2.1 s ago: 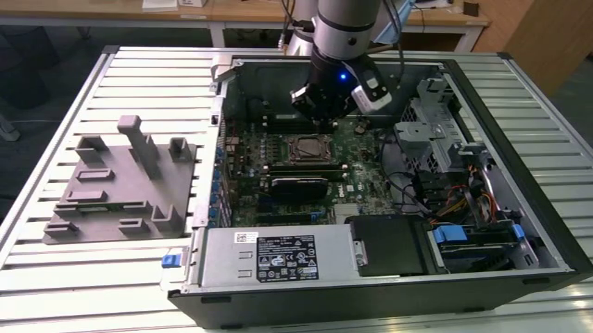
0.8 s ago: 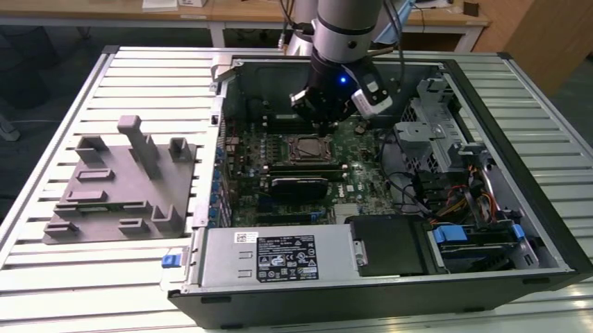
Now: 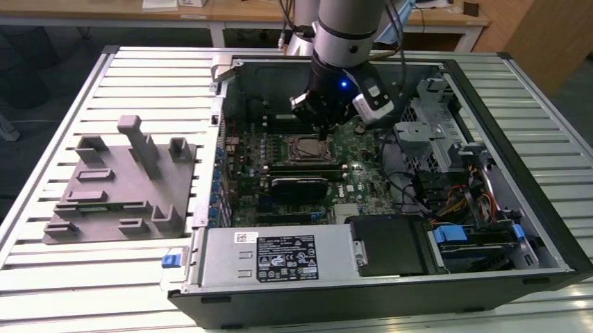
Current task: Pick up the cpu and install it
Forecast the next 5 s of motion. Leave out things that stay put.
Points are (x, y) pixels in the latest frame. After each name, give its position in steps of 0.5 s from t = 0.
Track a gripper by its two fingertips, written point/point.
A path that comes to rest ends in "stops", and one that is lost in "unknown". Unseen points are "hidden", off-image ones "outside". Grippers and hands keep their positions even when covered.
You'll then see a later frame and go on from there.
gripper: (320, 140)/(320, 140) (320, 142)/(320, 142) (320, 146)/(320, 146) (321, 147)/(320, 147) (321, 148)/(320, 148) (321, 150)/(321, 150) (321, 153)/(320, 153) (315, 154)/(315, 154) stops

